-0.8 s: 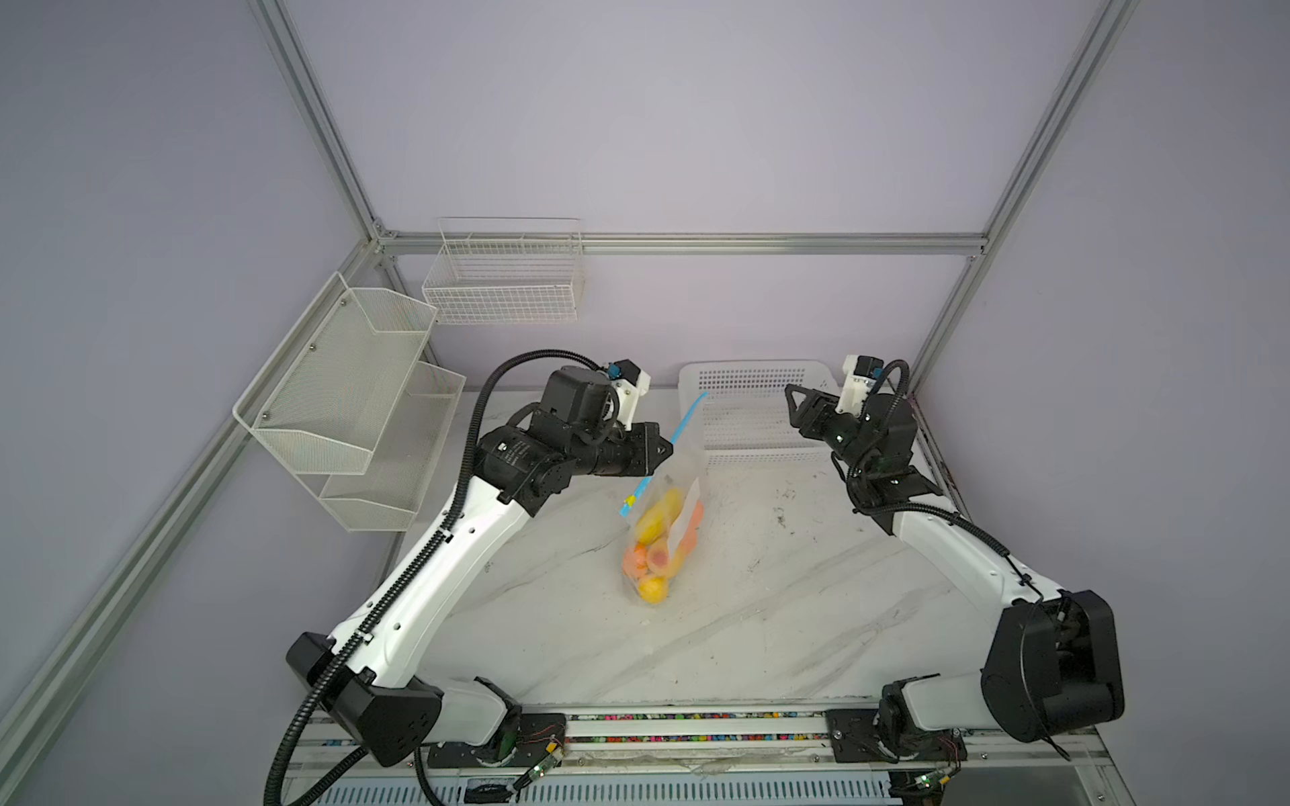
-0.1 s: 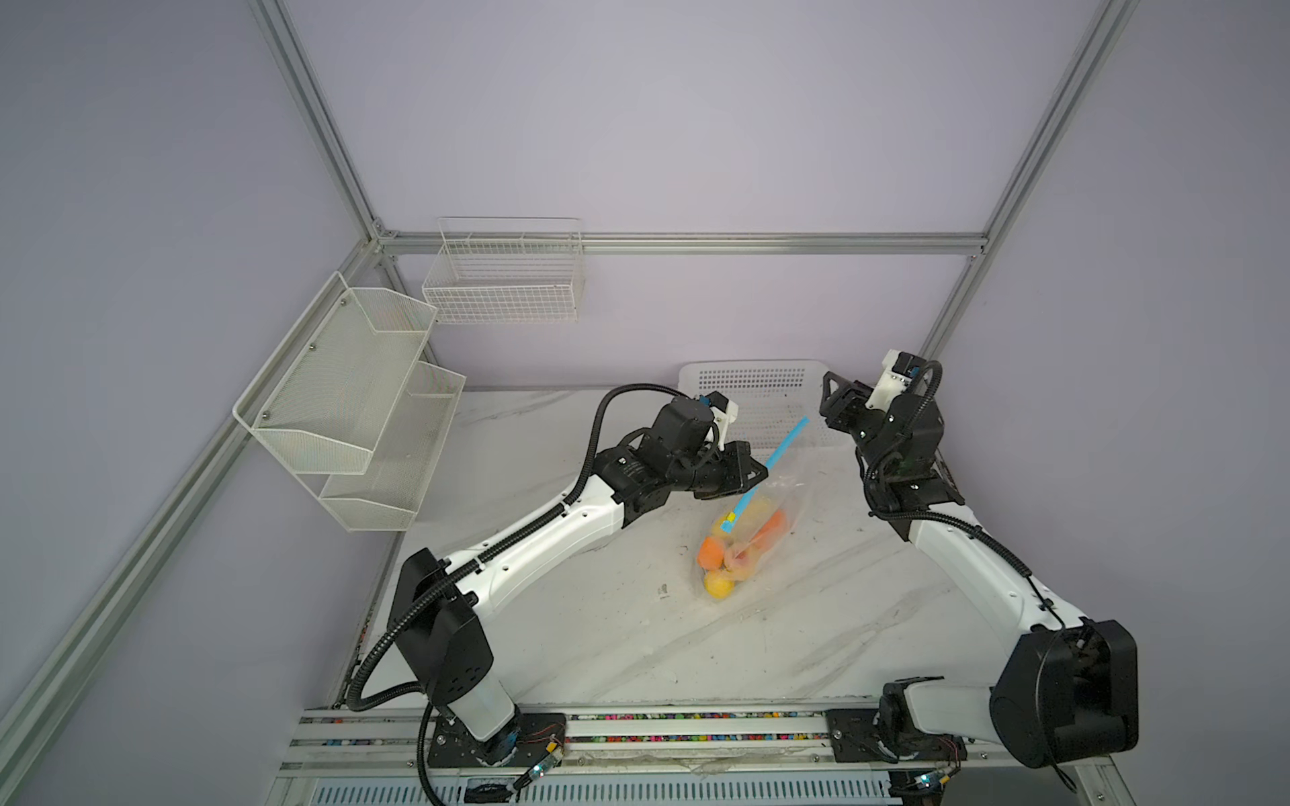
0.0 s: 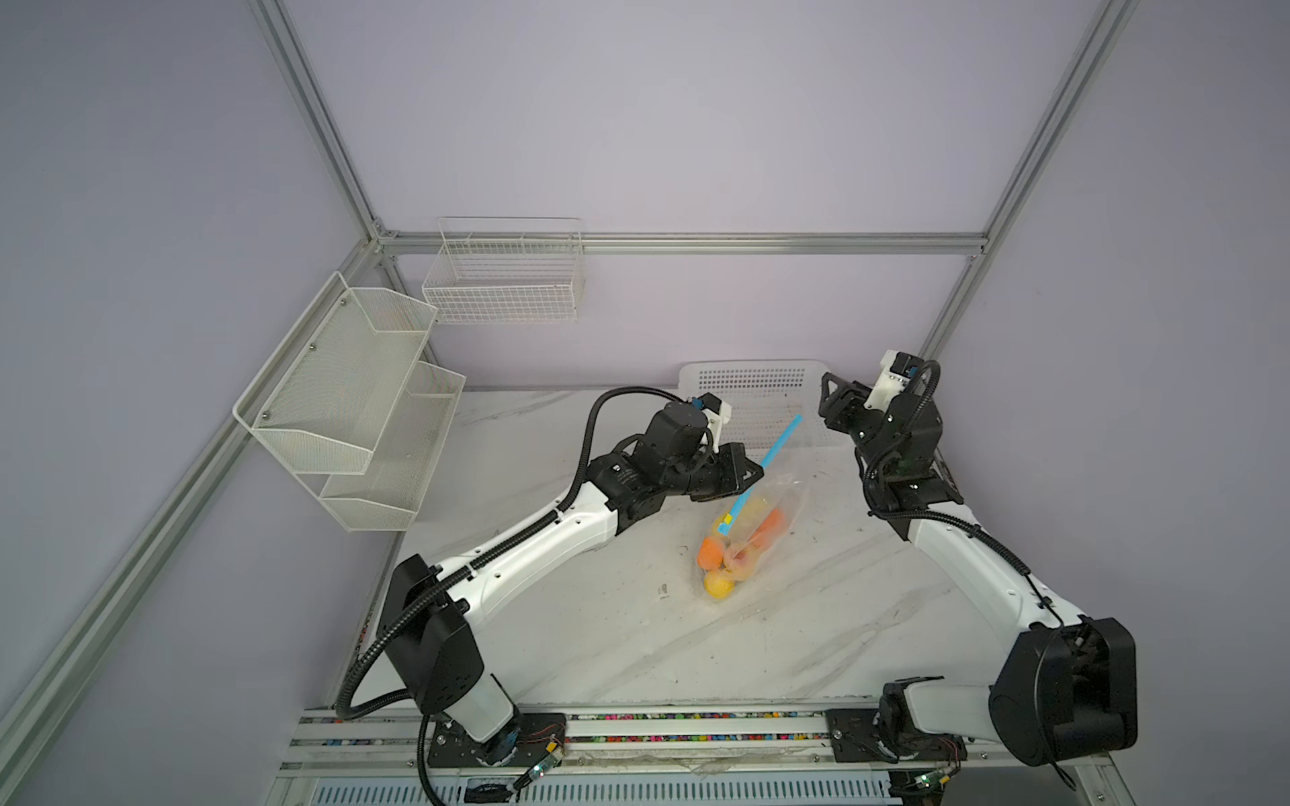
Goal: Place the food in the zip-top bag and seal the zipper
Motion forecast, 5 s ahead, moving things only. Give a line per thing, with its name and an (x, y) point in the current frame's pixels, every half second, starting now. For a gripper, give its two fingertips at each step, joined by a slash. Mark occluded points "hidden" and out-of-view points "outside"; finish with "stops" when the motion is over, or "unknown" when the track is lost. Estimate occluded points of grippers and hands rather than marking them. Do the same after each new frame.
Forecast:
clear zip-top bag of food with blue zipper: (748, 520) (707, 525) (667, 529) (635, 538) (629, 554) stops
robot's left gripper: (761, 472)/(761, 472) (667, 471)/(667, 471) (597, 505)/(598, 505) (549, 547)/(554, 544) (523, 563)/(544, 543) (541, 557)/(564, 539) (553, 547)/(576, 530) (556, 548)/(579, 531) (557, 543)/(580, 526) (535, 545)/(570, 523) (543, 546)/(578, 525)
robot's right gripper: (828, 375)/(853, 384) (800, 391)/(822, 398) (738, 426)/(759, 427) (689, 476)/(707, 469) (668, 510)/(685, 498) (660, 529)/(677, 516) (651, 527)/(666, 515) (645, 527)/(657, 517) (642, 518)/(655, 507) (671, 501)/(704, 490) (701, 501)/(742, 494)

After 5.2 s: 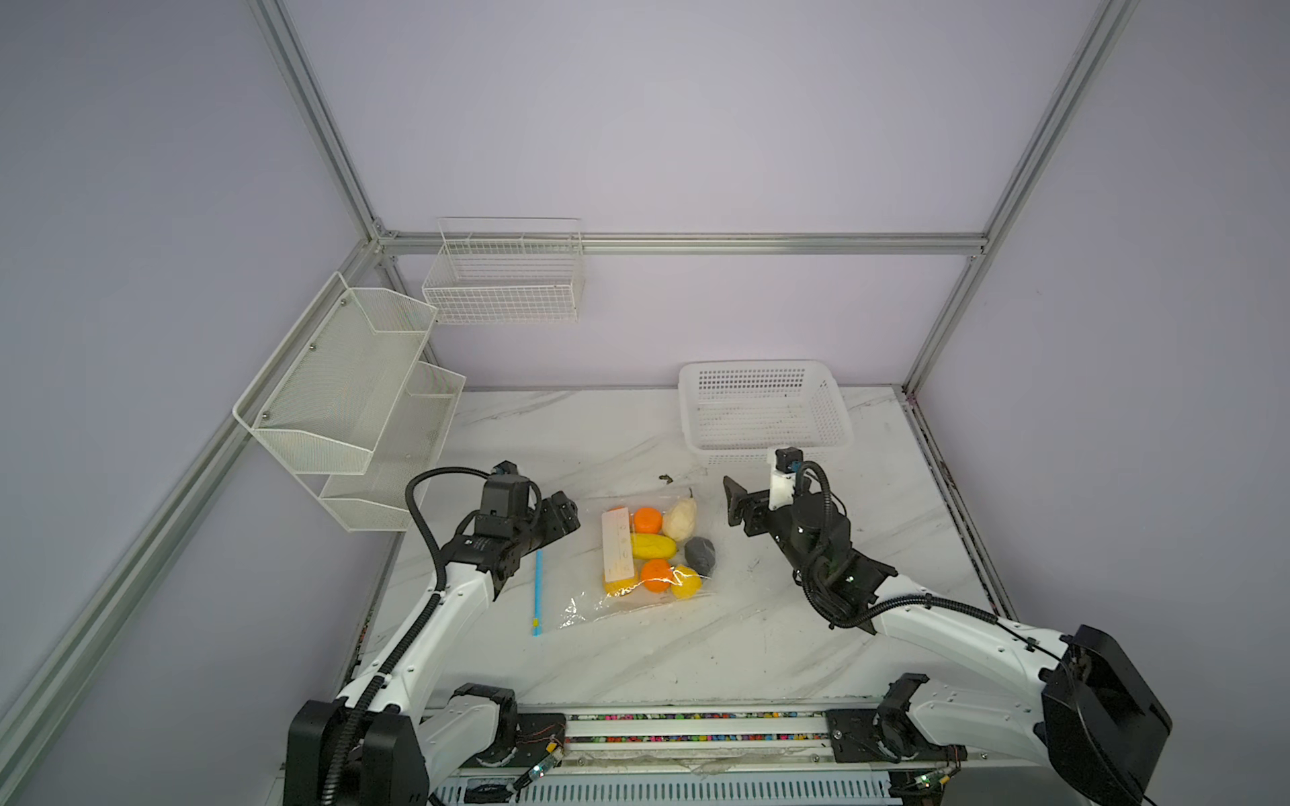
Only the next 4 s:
robot's left gripper: (536, 526)/(574, 507) (504, 505)/(554, 486) (475, 502)/(528, 487) (467, 501)/(519, 488) (470, 492)/(519, 481) (480, 494)/(529, 486) stops
robot's right gripper: (727, 478)/(773, 469) (773, 454)/(825, 449) (798, 462)/(846, 463) (819, 464)/(868, 470) (825, 464)/(873, 473) (824, 461)/(872, 469) (822, 461)/(871, 469) stops

